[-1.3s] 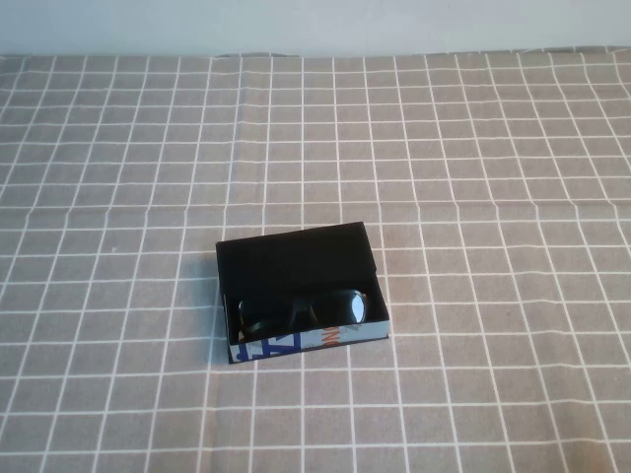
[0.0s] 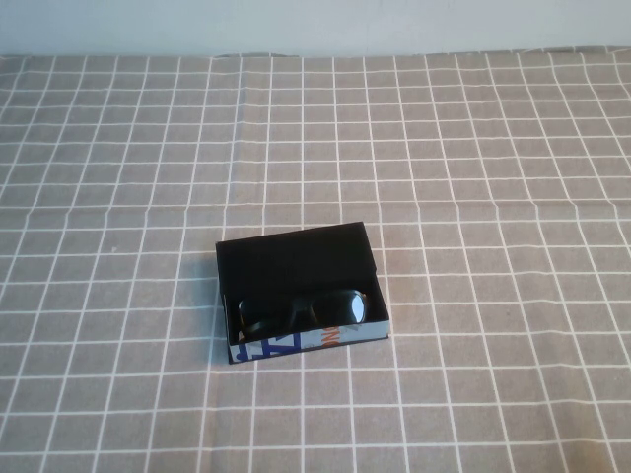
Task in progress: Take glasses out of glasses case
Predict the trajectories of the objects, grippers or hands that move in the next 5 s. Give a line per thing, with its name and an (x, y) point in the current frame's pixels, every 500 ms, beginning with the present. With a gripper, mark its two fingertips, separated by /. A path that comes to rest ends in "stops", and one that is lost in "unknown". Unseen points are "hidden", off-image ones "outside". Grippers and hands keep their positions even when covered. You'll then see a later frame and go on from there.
robot's right gripper: outside outside outside outside (427, 230)/(427, 230) (311, 298)/(312, 287) (314, 321)/(312, 294) (307, 312)/(305, 287) (311, 330)/(309, 305) (307, 327)/(305, 301) (308, 326)/(308, 319)

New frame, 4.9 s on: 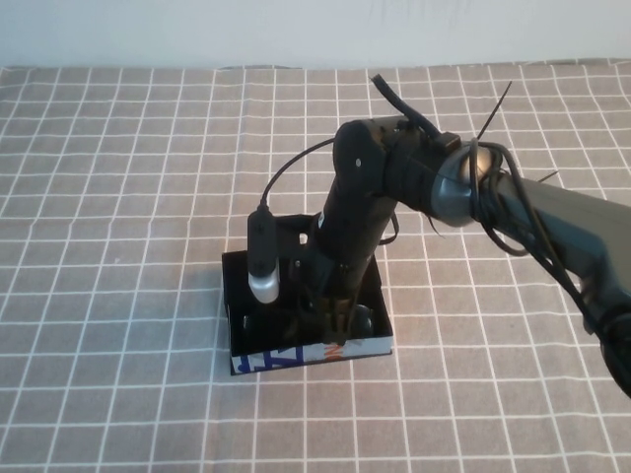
black sunglasses: (307, 324) (299, 226) (436, 201) (454, 286) (463, 340) (461, 345) stops
robot's right gripper: (310, 333)/(308, 316) (292, 235)/(293, 230) (419, 196)/(424, 194) (442, 313)/(447, 313) (456, 330)/(484, 333) (511, 306)/(514, 306) outside outside outside outside outside

